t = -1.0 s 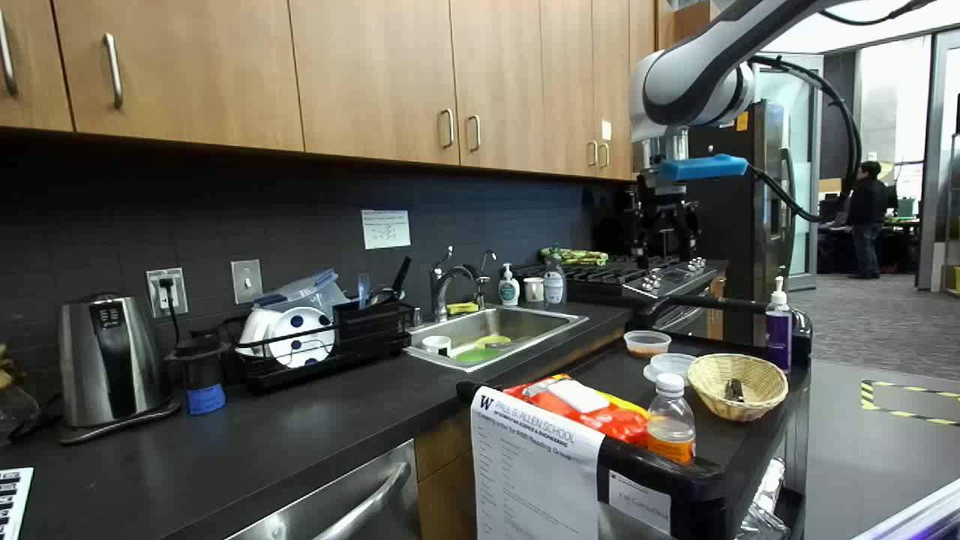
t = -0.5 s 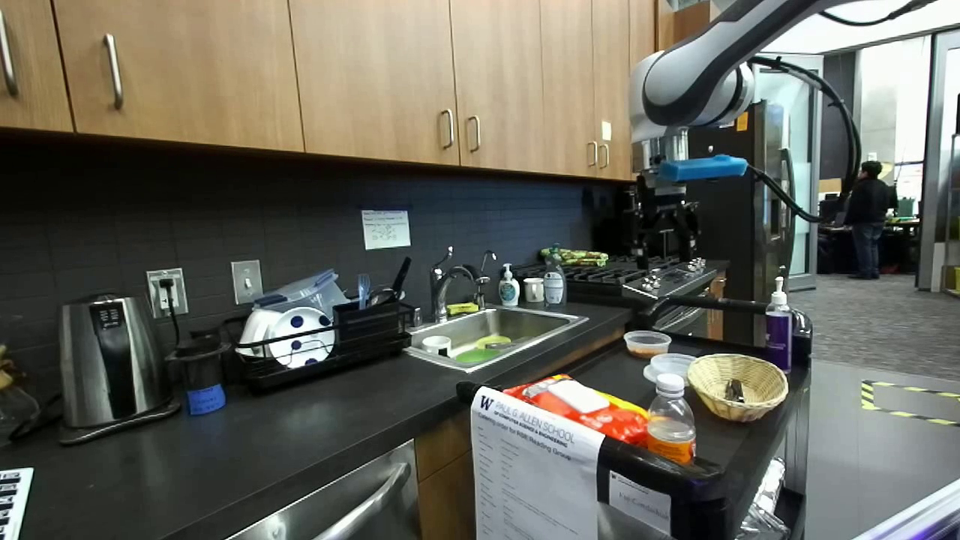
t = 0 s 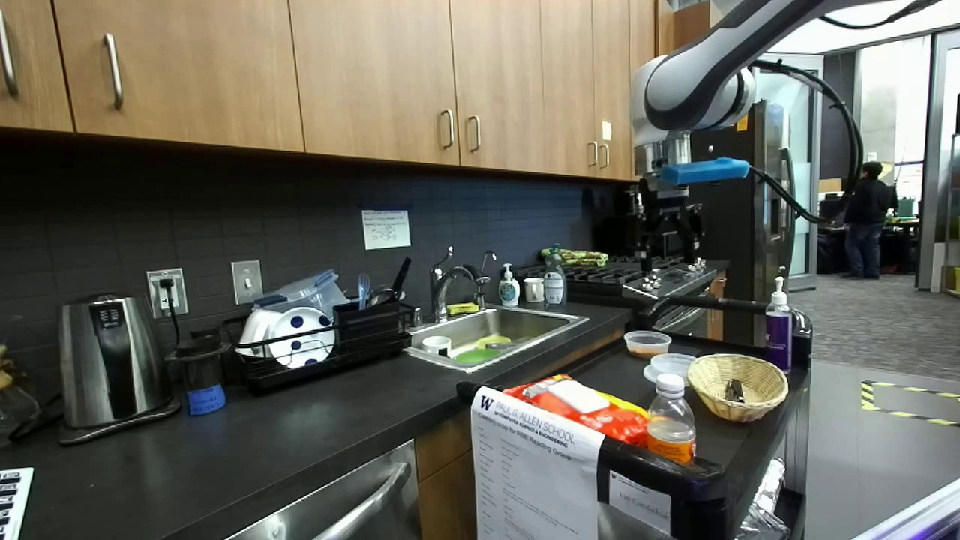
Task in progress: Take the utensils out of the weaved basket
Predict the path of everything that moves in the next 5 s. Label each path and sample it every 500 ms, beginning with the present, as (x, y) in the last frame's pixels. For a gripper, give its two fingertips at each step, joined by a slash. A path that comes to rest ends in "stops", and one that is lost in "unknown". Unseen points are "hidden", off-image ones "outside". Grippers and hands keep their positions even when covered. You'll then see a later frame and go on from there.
dark metal utensils: (734, 391) (734, 391) (734, 391) (734, 391) (734, 391) (734, 391) (733, 390) (733, 391) (734, 391) (736, 391) (722, 373)
gripper: (688, 265)/(648, 272) (714, 278)/(671, 285) (754, 311)/(706, 318) (768, 341)/(718, 346) (763, 365)/(713, 369) (758, 383)/(710, 387) (752, 389)/(704, 393) (757, 394)/(713, 398) (748, 399)/(727, 401) (739, 401)/(732, 402) (733, 389)/(726, 390)

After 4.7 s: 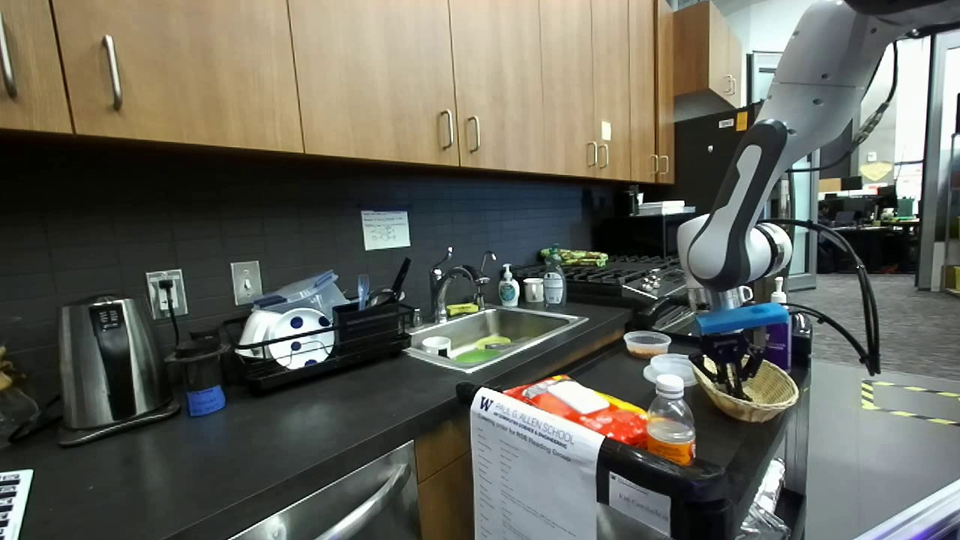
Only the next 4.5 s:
dark metal utensils: (737, 391) (714, 364) (691, 336) (649, 336) (618, 345) (602, 354) (599, 362) (598, 367) stops
gripper: (739, 401)/(732, 402) (725, 373)/(718, 373) (691, 336)/(684, 337) (649, 336)/(642, 336) (620, 347)/(614, 347) (607, 356)/(601, 356) (605, 363)/(599, 362) (608, 364)/(592, 362) (614, 355)/(578, 352) (630, 325)/(589, 328)

